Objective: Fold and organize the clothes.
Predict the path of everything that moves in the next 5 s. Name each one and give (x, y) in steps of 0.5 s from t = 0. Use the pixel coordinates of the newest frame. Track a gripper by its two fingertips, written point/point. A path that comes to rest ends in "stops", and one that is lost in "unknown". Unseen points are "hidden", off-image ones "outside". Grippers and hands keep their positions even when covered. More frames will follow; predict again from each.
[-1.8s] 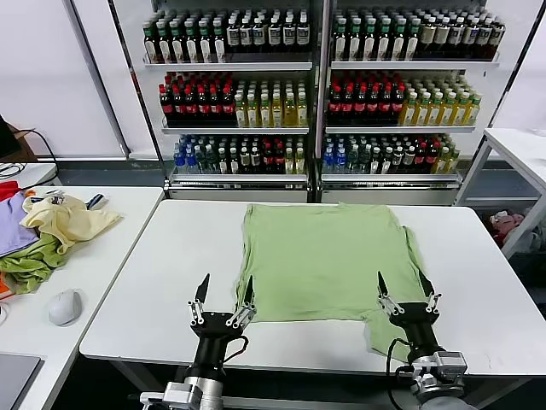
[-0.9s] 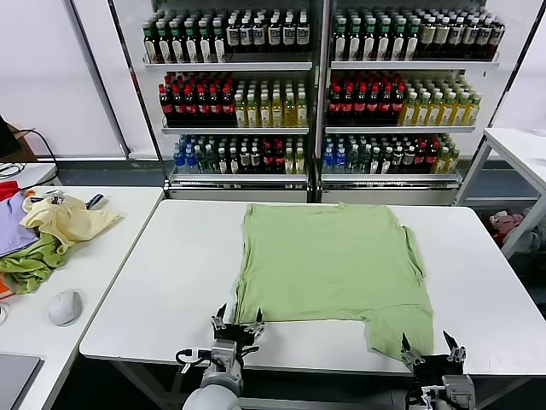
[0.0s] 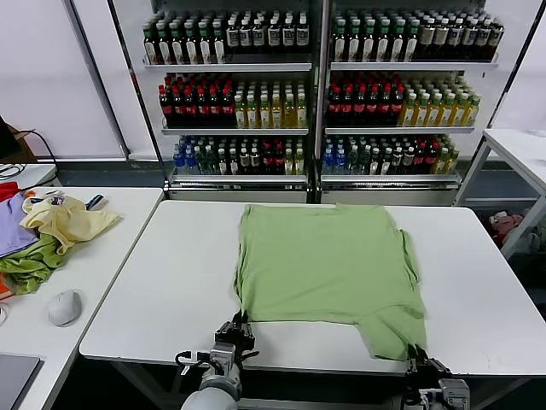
light green shirt: (329, 269) (328, 269) (326, 258) (325, 246) (323, 245) (323, 245) (324, 245) (324, 245) (323, 248) (325, 259) (322, 276)
robot's left gripper: (239, 320)/(243, 321) (239, 305)/(241, 305) (239, 281)/(241, 282) (239, 264)/(241, 264) (243, 256)/(245, 257) (234, 254)/(251, 259) (228, 262)/(258, 267) (235, 268)/(251, 270) (244, 277)/(246, 277) (240, 286)/(242, 287) (228, 308)/(231, 309)
robot's right gripper: (411, 348)/(408, 348) (406, 320)/(403, 321) (409, 285)/(406, 285) (407, 255)/(404, 255) (395, 236)/(393, 236) (410, 242)/(390, 245) (426, 269)/(394, 270) (411, 281)/(397, 281) (406, 286)/(402, 286) (408, 298)/(404, 298) (407, 316)/(404, 316)

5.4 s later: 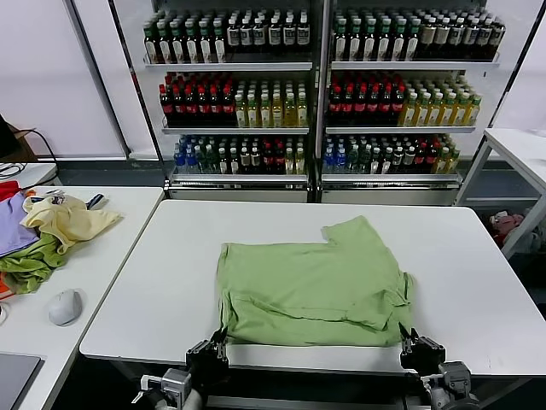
light green shirt: (318, 291) (318, 292) (318, 292) (318, 292) (318, 292) (317, 292) (315, 291) (314, 291) (314, 292) (316, 301) (317, 308)
robot's left gripper: (222, 329)/(225, 330) (200, 317)/(222, 322) (197, 278)/(230, 282) (208, 250)/(237, 252) (212, 245)/(240, 247) (218, 250)/(240, 250) (231, 254)/(236, 254) (229, 245)/(231, 245) (231, 247)/(233, 247) (231, 269)/(233, 269) (225, 284)/(235, 286)
robot's right gripper: (407, 326)/(401, 327) (426, 301)/(397, 306) (409, 254)/(376, 257) (386, 226)/(357, 229) (381, 222)/(354, 224) (373, 234)/(353, 234) (364, 242)/(357, 242) (364, 237)/(362, 237) (378, 230)/(376, 230) (394, 253)/(392, 253) (400, 273)/(392, 273)

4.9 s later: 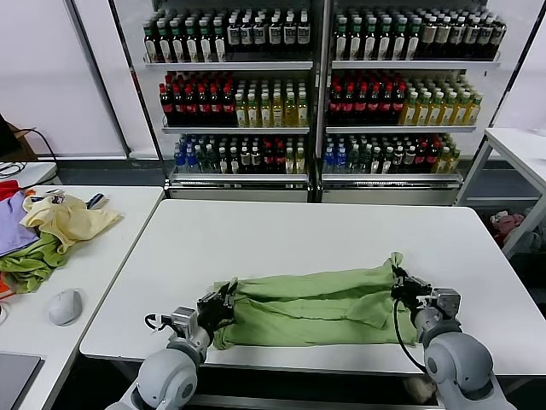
light green shirt: (317, 308) (317, 308) (316, 308) (309, 305) (296, 302) (282, 298) (287, 300) (294, 302) stops
robot's left gripper: (229, 284)/(234, 285) (212, 287)/(237, 290) (214, 305)/(234, 304) (212, 302)/(215, 302) (164, 266)/(166, 266) (225, 252)/(227, 252) (291, 262)/(295, 261) (320, 274)/(342, 272) (262, 270)/(292, 268) (232, 290)/(262, 291) (244, 299)/(255, 300)
robot's right gripper: (397, 271)/(393, 271) (413, 280)/(388, 280) (418, 284)/(384, 284) (418, 280)/(383, 280) (416, 275)/(381, 275) (418, 275)/(383, 275) (418, 273)/(382, 273) stops

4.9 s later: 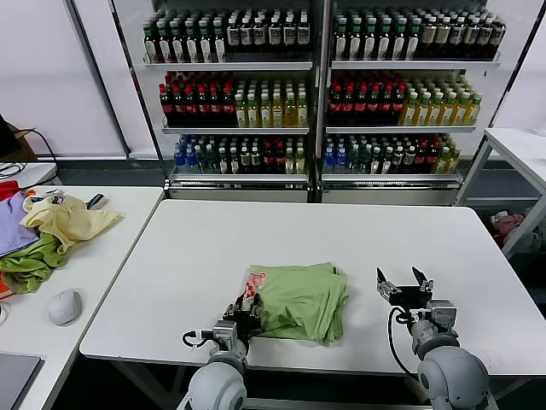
light green shirt: (296, 302) (290, 303) (219, 284) (203, 281) (236, 279) (267, 283) (269, 284) (266, 284) (283, 274) (322, 258) (329, 260)
robot's left gripper: (242, 298)/(257, 299) (245, 298)/(247, 297) (182, 263)/(184, 262) (166, 231)/(168, 230) (269, 260)/(272, 260) (311, 260)/(329, 262) (239, 256)/(273, 257) (187, 271)/(223, 268) (179, 278)/(216, 275) (186, 278)/(223, 277) (197, 278)/(234, 278)
robot's right gripper: (414, 271)/(379, 271) (416, 268)/(380, 269) (414, 264)/(379, 264) (412, 263)/(377, 264) (416, 258)/(380, 259) (410, 254)/(376, 255) (360, 259)/(329, 262) (325, 273)/(297, 277) (325, 268)/(313, 270) (364, 246)/(360, 247) (400, 240)/(376, 242)

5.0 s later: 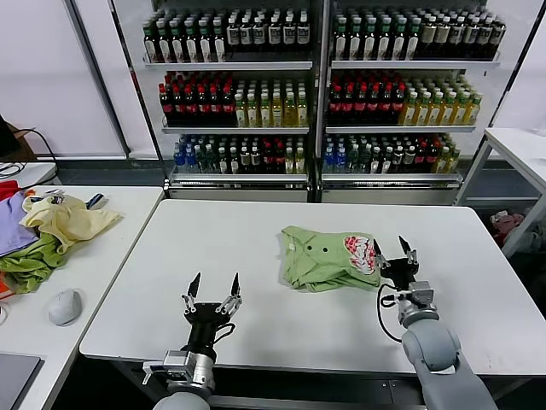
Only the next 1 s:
robot's right gripper: (400, 240)/(376, 242) (418, 263)/(382, 265) (418, 277)/(379, 280)

